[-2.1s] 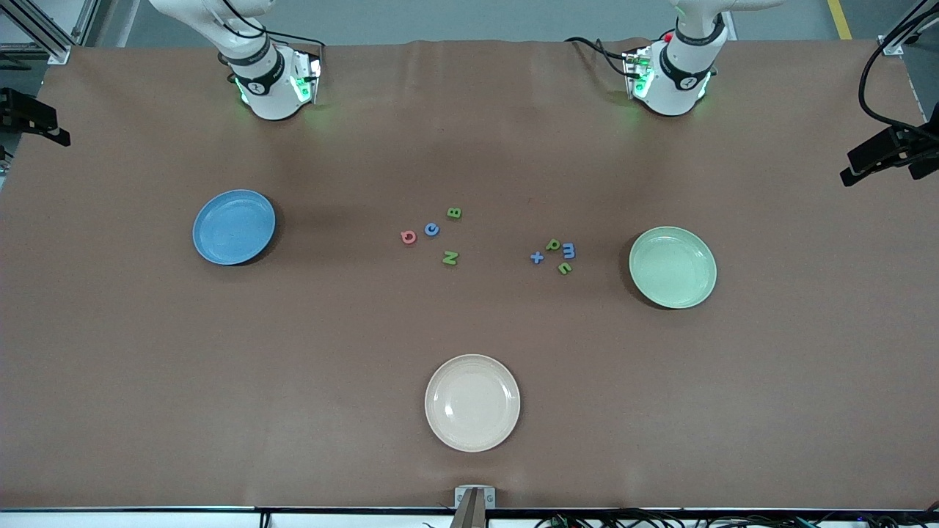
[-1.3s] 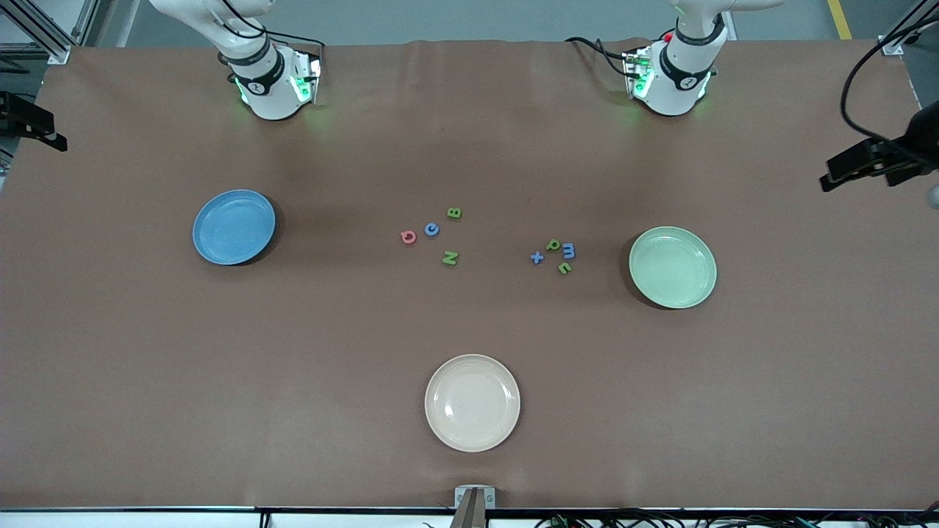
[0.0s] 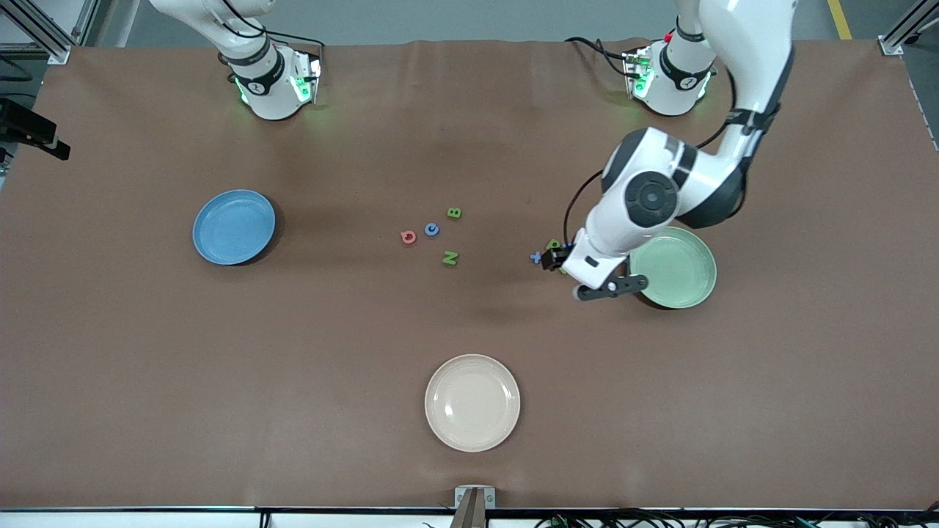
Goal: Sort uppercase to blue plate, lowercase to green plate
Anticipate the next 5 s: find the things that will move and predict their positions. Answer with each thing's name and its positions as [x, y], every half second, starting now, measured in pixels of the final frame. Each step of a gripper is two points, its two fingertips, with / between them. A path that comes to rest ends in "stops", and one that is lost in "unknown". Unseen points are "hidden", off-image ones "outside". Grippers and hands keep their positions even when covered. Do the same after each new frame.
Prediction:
robot's left gripper: [553, 267]/[594, 259] [530, 261]/[569, 256] [528, 256]/[566, 251] [517, 248]/[553, 244] [523, 252]/[554, 249] [526, 256]/[549, 254] [526, 258]/[546, 256] [529, 260]/[541, 258] [539, 263]/[551, 260] [590, 269]/[603, 265] [638, 264]/[651, 261]
robot's right gripper: [7, 157]/[68, 155] outside/[59, 167] [52, 226]/[104, 228] [110, 214]/[155, 234] [212, 215]/[241, 251] [333, 222]/[351, 258] [361, 233]/[377, 267] [384, 230]/[397, 263] [391, 226]/[404, 256] stops

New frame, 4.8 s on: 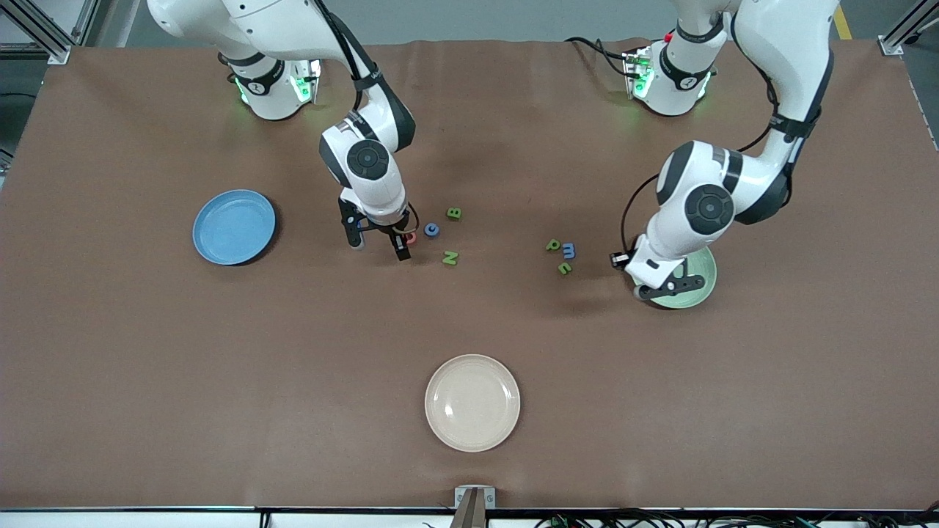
red letter Q: [408, 236] [408, 236] hidden hidden hidden hidden hidden hidden [244, 205] hidden hidden
robot's left gripper: [623, 267]/[636, 265] [646, 255]/[659, 253] [653, 251]/[665, 249] [655, 251]/[668, 250] [644, 256]/[677, 254] [599, 268]/[634, 262] [571, 281]/[604, 273] [550, 280]/[582, 273] [554, 273]/[577, 267] [558, 271]/[571, 268] [568, 272]/[577, 268]
robot's right gripper: [395, 226]/[404, 255] [402, 227]/[410, 254] [406, 228]/[414, 251] [410, 236]/[414, 248] [397, 225]/[402, 237] [312, 203]/[322, 216] [237, 199]/[249, 210] [208, 200]/[221, 210] [198, 195]/[230, 219] [228, 197]/[261, 224] [291, 202]/[316, 234]

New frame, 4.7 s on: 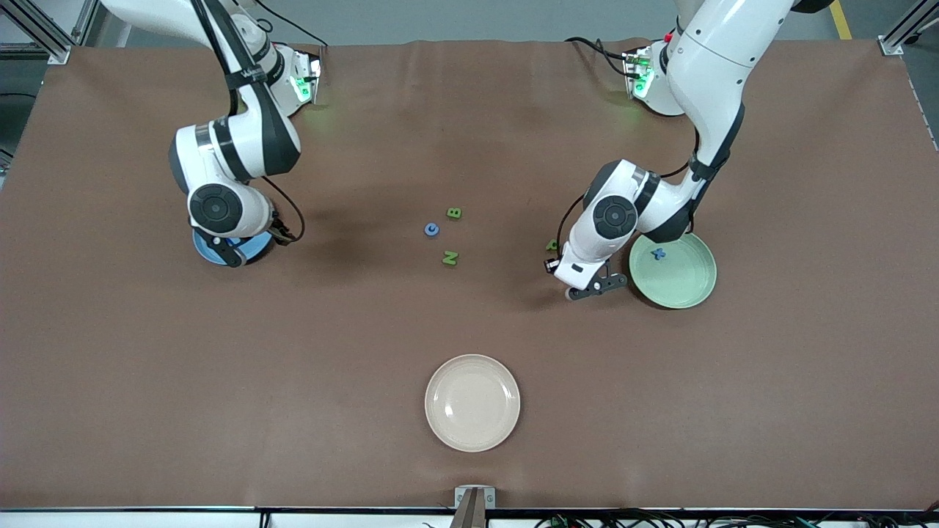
robot's left gripper: [560, 271]/[570, 269] [586, 271]/[596, 268] [631, 260]/[641, 258] [663, 249]/[674, 248] [678, 253]/[688, 252] [671, 255]/[691, 253] [647, 262]/[682, 258] [604, 273]/[637, 260] [575, 278]/[605, 262] [561, 271]/[590, 257] [559, 263]/[582, 253]
robot's right gripper: [257, 199]/[285, 230] [331, 200]/[353, 233] [388, 208]/[406, 238] [405, 216]/[422, 245] [416, 220]/[429, 247] [422, 224]/[432, 249] [426, 223]/[434, 246] [430, 226]/[436, 242] [427, 225]/[432, 236] [367, 210]/[375, 220] [279, 206]/[290, 216]

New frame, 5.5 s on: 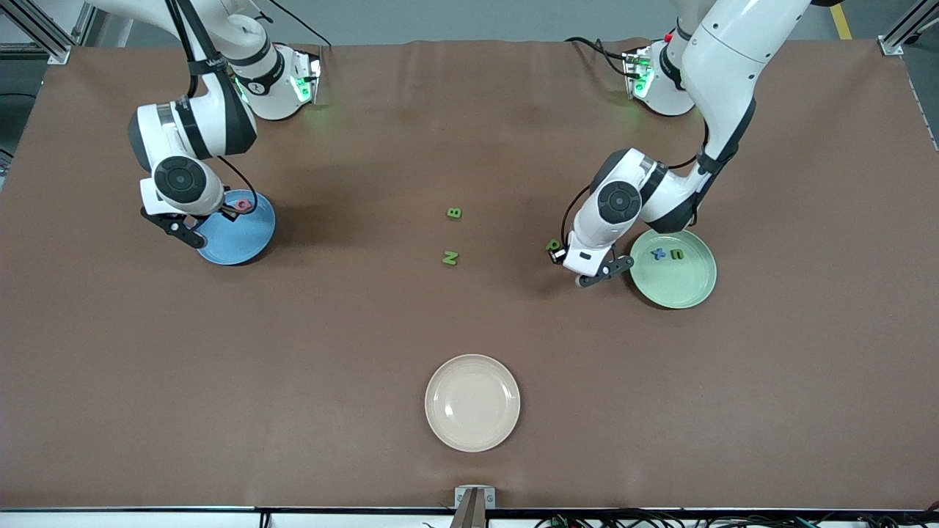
robot's left gripper: [562, 260]/[575, 255] [564, 257]/[574, 253] [597, 255]/[608, 252] [648, 266]/[659, 263] [666, 275]/[677, 272] [662, 279]/[676, 276] [648, 283]/[678, 275] [594, 272]/[626, 264] [555, 264]/[588, 251] [541, 257]/[572, 240] [538, 252]/[563, 237]
robot's right gripper: [206, 198]/[219, 207] [200, 191]/[232, 212] [280, 190]/[309, 216] [361, 194]/[379, 226] [418, 206]/[428, 239] [438, 209]/[444, 242] [449, 201]/[453, 232] [451, 204]/[455, 229] [451, 206]/[454, 230] [453, 212]/[455, 227] [439, 207]/[442, 217]

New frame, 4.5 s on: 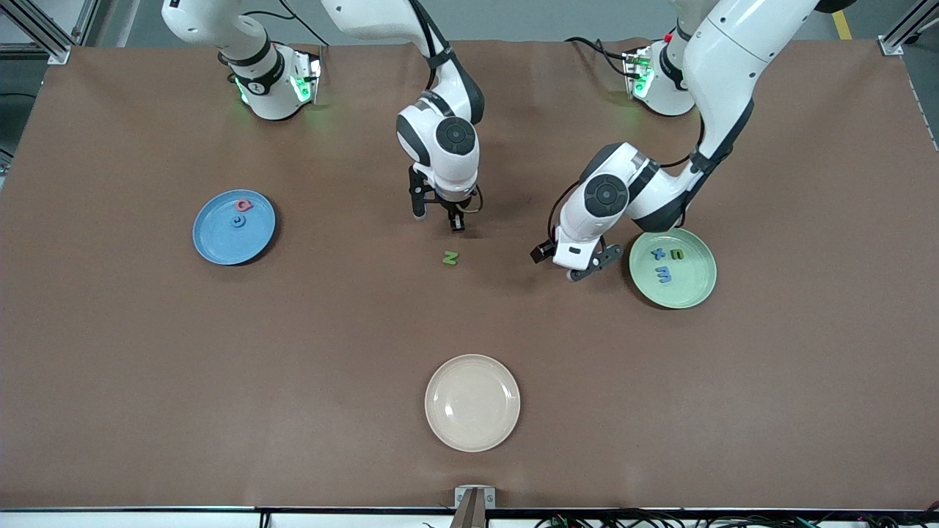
robot's left gripper: [541, 257]/[571, 239] [539, 252]/[562, 238] [542, 249]/[558, 240] [545, 252]/[557, 245] [550, 257]/[562, 250] [593, 263]/[607, 256] [650, 262]/[664, 258] [676, 272]/[690, 268] [681, 278]/[696, 275] [679, 282]/[704, 278] [689, 281]/[727, 274]
robot's right gripper: [453, 212]/[455, 226] [436, 206]/[439, 216] [358, 202]/[364, 212] [263, 195]/[271, 204] [225, 200]/[235, 209] [217, 195]/[243, 216] [280, 192]/[308, 220] [340, 205]/[360, 236] [403, 226]/[414, 260] [426, 237]/[430, 272] [444, 241]/[444, 275]

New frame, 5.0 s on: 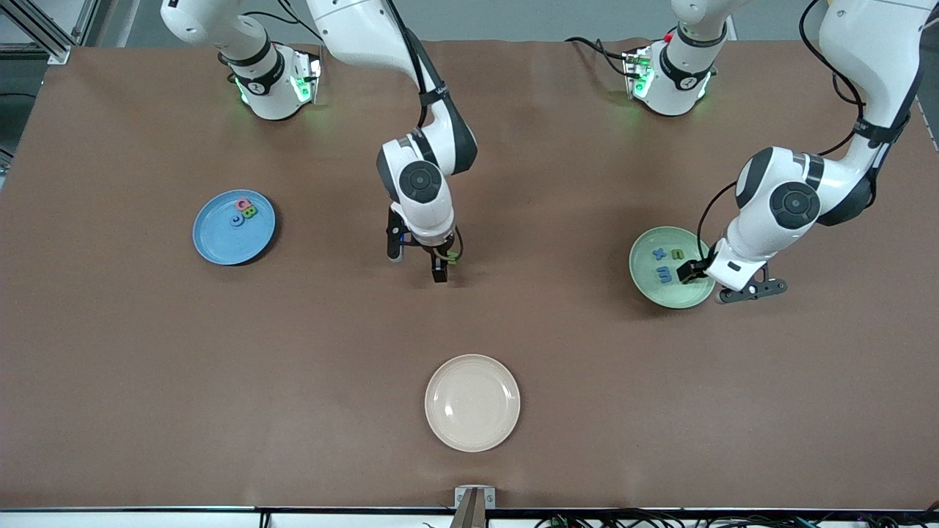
green letter N: [450, 258] hidden hidden hidden hidden hidden hidden hidden [260, 232] stops
robot's left gripper: [687, 281]/[725, 274] [708, 285]/[750, 276] [725, 279]/[769, 269] [774, 250]/[821, 239] [856, 195]/[910, 183] [861, 194]/[915, 182] [862, 194]/[916, 182] [863, 194]/[918, 183] [860, 194]/[916, 184] [851, 197]/[909, 186] [845, 197]/[904, 187]
robot's right gripper: [442, 240]/[443, 275] [450, 243]/[449, 277] [453, 243]/[453, 272] [455, 253]/[455, 265] [422, 241]/[424, 254] [356, 225]/[361, 237] [278, 197]/[287, 208] [231, 194]/[242, 204] [218, 191]/[241, 212] [216, 191]/[246, 217] [198, 196]/[233, 222]

